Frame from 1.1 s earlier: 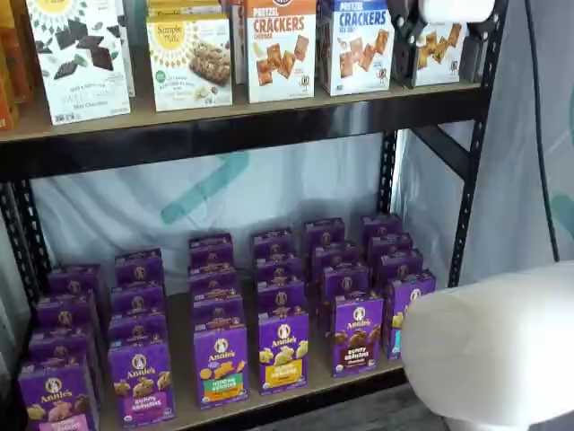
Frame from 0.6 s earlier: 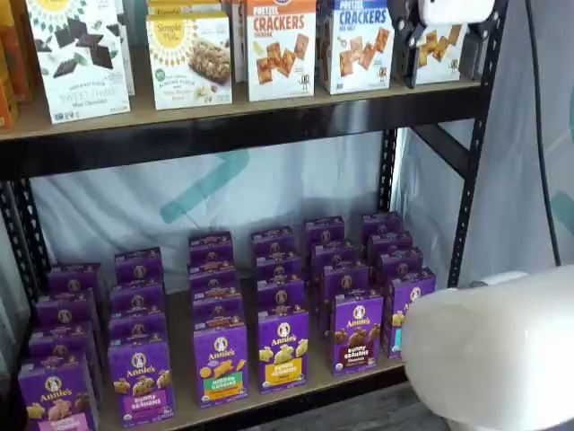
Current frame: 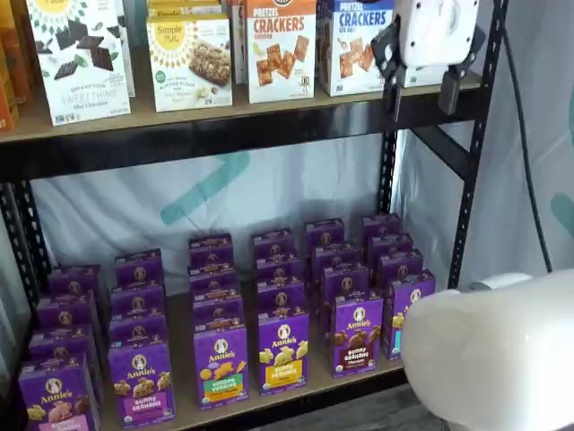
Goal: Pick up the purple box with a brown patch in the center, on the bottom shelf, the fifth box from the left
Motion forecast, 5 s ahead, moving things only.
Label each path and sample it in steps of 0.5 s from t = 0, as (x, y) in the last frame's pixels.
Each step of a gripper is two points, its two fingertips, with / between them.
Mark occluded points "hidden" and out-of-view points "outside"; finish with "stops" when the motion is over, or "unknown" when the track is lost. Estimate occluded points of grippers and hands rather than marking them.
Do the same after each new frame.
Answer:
white gripper with black fingers: (395, 121)/(449, 114) (386, 160)/(439, 153) (378, 205)/(430, 199) (367, 251)/(413, 244) (359, 283)/(402, 277) (351, 306)/(393, 299) (346, 319)/(387, 312) (338, 323)/(378, 316) (329, 328)/(369, 321) (333, 323)/(373, 315) (337, 318)/(378, 310)

